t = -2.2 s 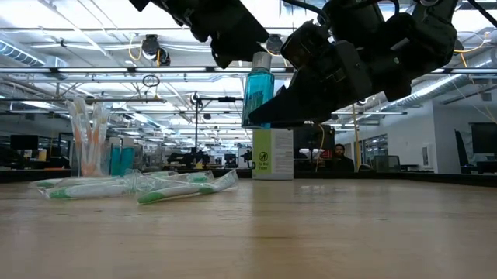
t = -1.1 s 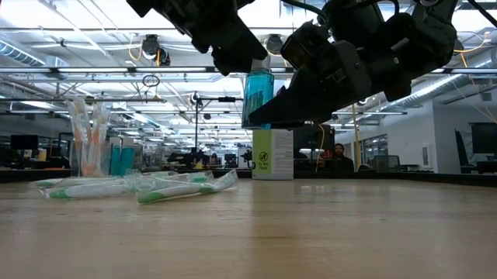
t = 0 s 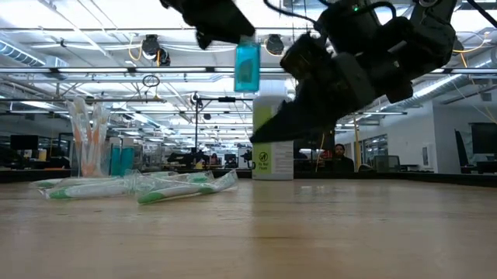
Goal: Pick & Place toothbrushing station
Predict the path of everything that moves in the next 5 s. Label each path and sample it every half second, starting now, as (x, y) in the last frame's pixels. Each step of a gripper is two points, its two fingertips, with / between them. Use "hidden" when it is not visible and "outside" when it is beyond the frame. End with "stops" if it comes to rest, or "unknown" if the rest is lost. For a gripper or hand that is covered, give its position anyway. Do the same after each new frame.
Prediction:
small blue mouthwash bottle: (247, 62) (186, 57) (134, 88) (114, 109) (115, 123) (114, 137) (118, 148) (116, 156) stops
robot's left gripper: (254, 41)/(254, 35) (193, 39)/(197, 37) (138, 70)/(143, 68) (113, 92)/(120, 90) (114, 106)/(121, 105) (116, 120)/(123, 120) (120, 128)/(129, 128) (117, 130)/(134, 129) (138, 112)/(153, 109) (152, 91)/(158, 76) (82, 152)/(93, 148)
robot's right gripper: (260, 130)/(254, 136) (283, 111)/(275, 121) (310, 88)/(305, 98) (310, 82)/(306, 91) (310, 81)/(305, 90) (310, 81)/(305, 90) (310, 81)/(305, 90) (310, 81)/(305, 90) (310, 82)/(305, 91) (312, 95)/(307, 103) (312, 95)/(307, 103)

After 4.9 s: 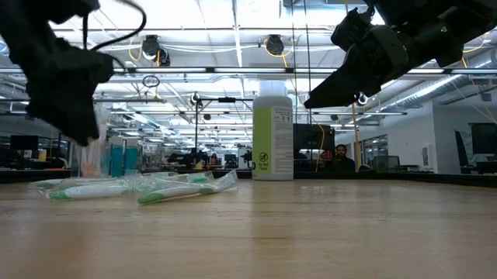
wrapped green toothbrush: (148, 177) (148, 177) (148, 177) (148, 177) (148, 177) (148, 177) (148, 177) (148, 177) (148, 176) (153, 173) (153, 137)
wrapped green toothbrush: (99, 181) (100, 181) (101, 181) (107, 182) (115, 182) (121, 181) stops
robot's left gripper: (92, 143)/(102, 135) (65, 179)/(76, 182) (64, 188)/(74, 191) (80, 187)/(82, 187) (71, 185)/(84, 184) (138, 142)/(154, 137) (175, 163)/(190, 160) (178, 177)/(193, 178) (177, 177)/(192, 178) (186, 176)/(187, 176) (194, 76)/(194, 76)

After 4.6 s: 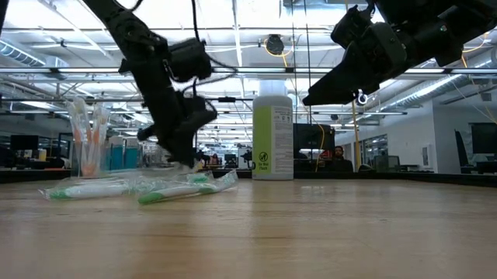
wrapped green toothbrush: (154, 172) (153, 129) (153, 97) (152, 113) (151, 130) (151, 140) (153, 143) stops
robot's left gripper: (191, 168)/(192, 168) (185, 57)/(185, 57) (156, 64)/(156, 64) (155, 91)/(155, 91) (157, 108)/(157, 108) (151, 111)/(159, 110) (155, 88)/(166, 86) (180, 78)/(190, 74) (203, 143)/(209, 138) (199, 177)/(208, 175) (190, 181)/(200, 180)

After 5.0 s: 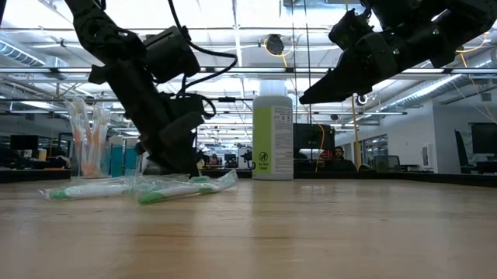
wrapped green toothbrush: (129, 181) (143, 168) (157, 155) (171, 66) (158, 88) (148, 109) (149, 127) (150, 142) stops
robot's left gripper: (190, 181)/(200, 180) (188, 183)/(193, 183) (215, 144)/(216, 144) (202, 38)/(203, 37) (174, 56)/(174, 56) (158, 80)/(158, 80) (157, 99)/(157, 99) (158, 116)/(159, 115) (155, 119)/(161, 117) (156, 117)/(168, 112) (166, 92)/(178, 88)

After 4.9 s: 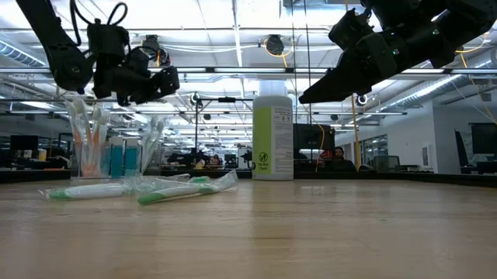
wrapped green toothbrush: (124, 188) (124, 188) (124, 188) (125, 187) (127, 187) (128, 187) (120, 176) (172, 106) (182, 71) (169, 83) (153, 103)
robot's left gripper: (164, 96)/(176, 92) (201, 104)/(210, 98) (209, 119)/(216, 112) (204, 165)/(214, 164) (181, 185)/(193, 185) (177, 187)/(194, 185) (185, 186)/(187, 186) (230, 88)/(230, 88) (205, 26)/(205, 26) (169, 66)/(169, 66) (147, 80)/(147, 80)

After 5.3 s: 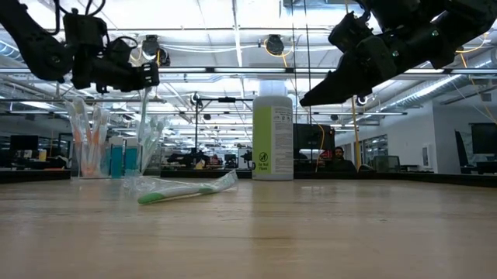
wrapped green toothbrush: (144, 115) (148, 139) (156, 143) (158, 143) stops
wrapped green toothbrush: (186, 189) (186, 189) (186, 189) (186, 189) (186, 189) (186, 189) (186, 189) (186, 189) (188, 189) (172, 187) (163, 172)
robot's left gripper: (150, 83)/(150, 83) (156, 107)/(156, 107) (158, 123)/(159, 123) (156, 124)/(162, 123) (166, 107)/(178, 105) (181, 81)/(189, 75) (212, 79)/(211, 65) (230, 135)/(246, 125) (211, 186)/(237, 182) (212, 188)/(231, 185) (225, 181)/(229, 181)
robot's right gripper: (307, 97)/(303, 102) (306, 96)/(303, 100) (306, 96)/(303, 101) (306, 96)/(303, 101) (306, 96)/(303, 101) (306, 98)/(303, 102) (316, 81)/(313, 87) (323, 74)/(319, 81) (321, 70)/(317, 78) stops

